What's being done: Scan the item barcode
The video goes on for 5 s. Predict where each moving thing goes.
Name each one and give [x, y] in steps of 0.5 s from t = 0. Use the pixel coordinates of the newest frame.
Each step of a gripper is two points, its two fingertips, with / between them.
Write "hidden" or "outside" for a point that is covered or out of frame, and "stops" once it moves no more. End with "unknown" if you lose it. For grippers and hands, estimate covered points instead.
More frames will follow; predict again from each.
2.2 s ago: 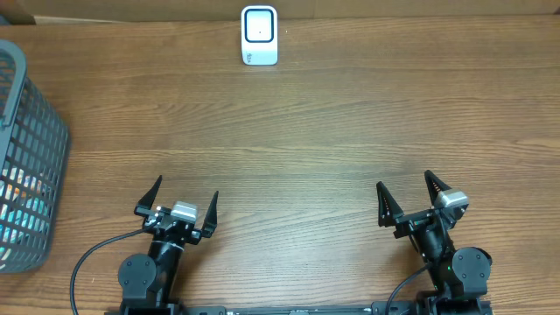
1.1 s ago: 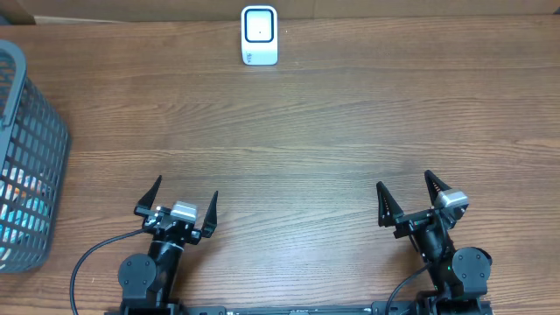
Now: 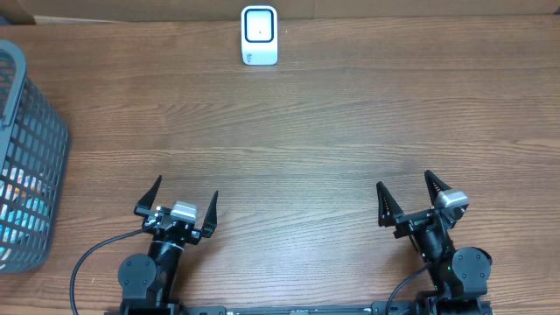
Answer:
robot's left gripper: [163, 178]/[210, 191] [163, 178]/[210, 191] [163, 175]/[211, 189] [172, 176]/[219, 194] [178, 156]/[225, 182] [194, 113]/[235, 133] [121, 63]/[170, 64] outside outside outside [3, 196]/[23, 167]

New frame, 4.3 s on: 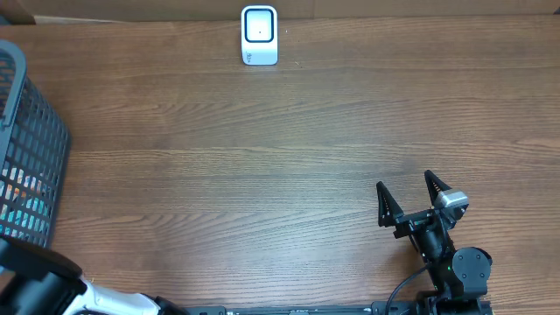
orange and white packet: [21, 186] [21, 186] [21, 186] [21, 186] hidden [60, 58] [181, 77] [212, 95] [227, 120] [260, 142] [291, 159]
robot's left gripper: outside outside/[12, 162] [20, 196]/[31, 179] [6, 174]/[7, 174] outside [90, 15]/[91, 15] [195, 59]/[195, 59] [209, 85]/[209, 85] [226, 108]/[226, 108] [244, 128]/[244, 128] [299, 150]/[303, 151]

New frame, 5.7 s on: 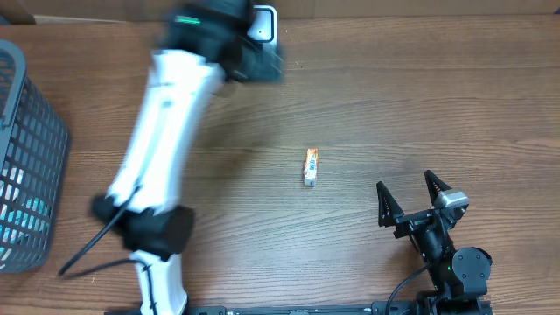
teal wipes pouch: [23, 219] [23, 219] [23, 219] [23, 219] [23, 219] [23, 219] [19, 212] [12, 201] hidden hidden [265, 137]
robot's left gripper: [215, 66]/[264, 61] outside outside outside [3, 250]/[21, 209] [14, 245]/[30, 209] [27, 229]/[27, 227] outside [16, 63]/[17, 61] [220, 96]/[221, 96] [258, 148]/[281, 147]

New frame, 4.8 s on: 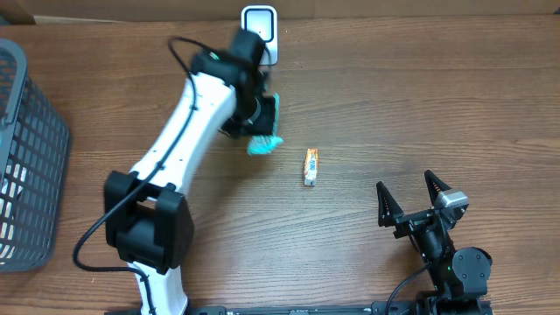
teal wipes pouch: [265, 126] [266, 154] stops
small teal tissue pack: hidden hidden hidden hidden hidden hidden hidden hidden hidden [181, 81] [202, 120]
robot's left gripper: [263, 134]/[267, 134] [251, 147]/[283, 144] [91, 69]/[142, 45] outside outside outside outside outside [39, 63]/[39, 62] [183, 98]/[183, 98] [196, 136]/[196, 136]

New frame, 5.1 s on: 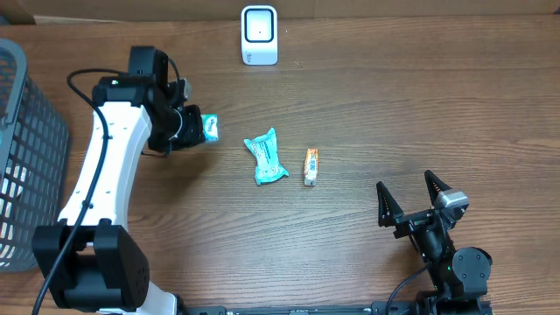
small teal tissue pack: [204, 128] [200, 160] [197, 166] stops
robot's left gripper: [196, 141]/[197, 141] [195, 147]/[209, 144] [189, 118]/[204, 115] [16, 80]/[37, 59] outside outside outside/[4, 180] outside/[16, 194] outside/[10, 201] [7, 210]/[7, 210] outside/[25, 162]

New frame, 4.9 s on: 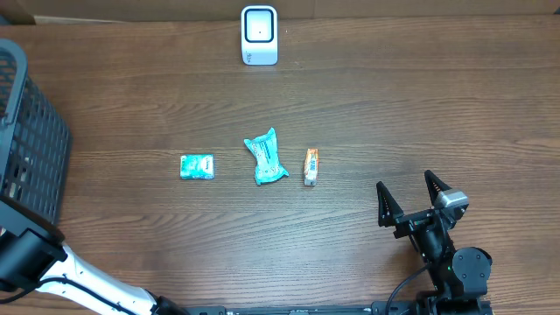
large white package: [5, 199] [7, 192] [7, 192] [7, 192] [4, 189] hidden [16, 179] stops
robot's left gripper: [0, 193]/[24, 170] outside/[6, 158] outside/[14, 165] outside/[8, 174] outside outside outside outside outside outside outside/[14, 178]

